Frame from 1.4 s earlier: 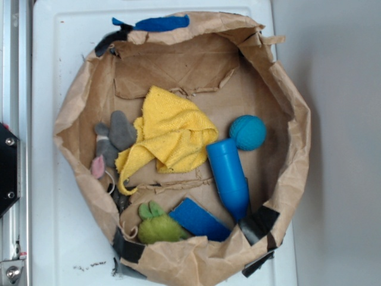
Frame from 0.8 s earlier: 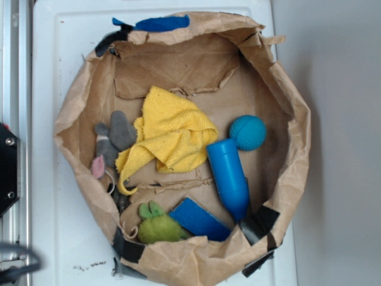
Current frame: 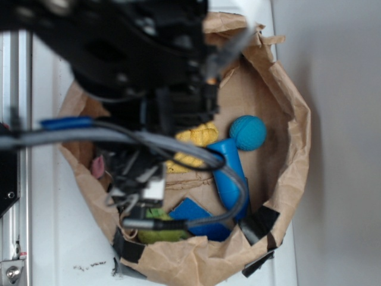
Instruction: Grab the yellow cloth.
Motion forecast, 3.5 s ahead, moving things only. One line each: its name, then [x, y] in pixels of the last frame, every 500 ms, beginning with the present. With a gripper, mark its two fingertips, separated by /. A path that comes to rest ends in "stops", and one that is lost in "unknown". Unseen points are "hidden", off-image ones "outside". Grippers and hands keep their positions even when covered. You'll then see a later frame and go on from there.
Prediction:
yellow cloth: [168, 136] [168, 136] [168, 136] [168, 136] [168, 138] [167, 143] [161, 143] [161, 136]
black robot gripper: [146, 110]/[193, 122] [152, 112]/[200, 125] [165, 116]/[205, 129] [170, 122]/[208, 134] [177, 128]/[207, 138] [186, 137]/[200, 141] [185, 131]/[195, 134] [182, 111]/[192, 114]

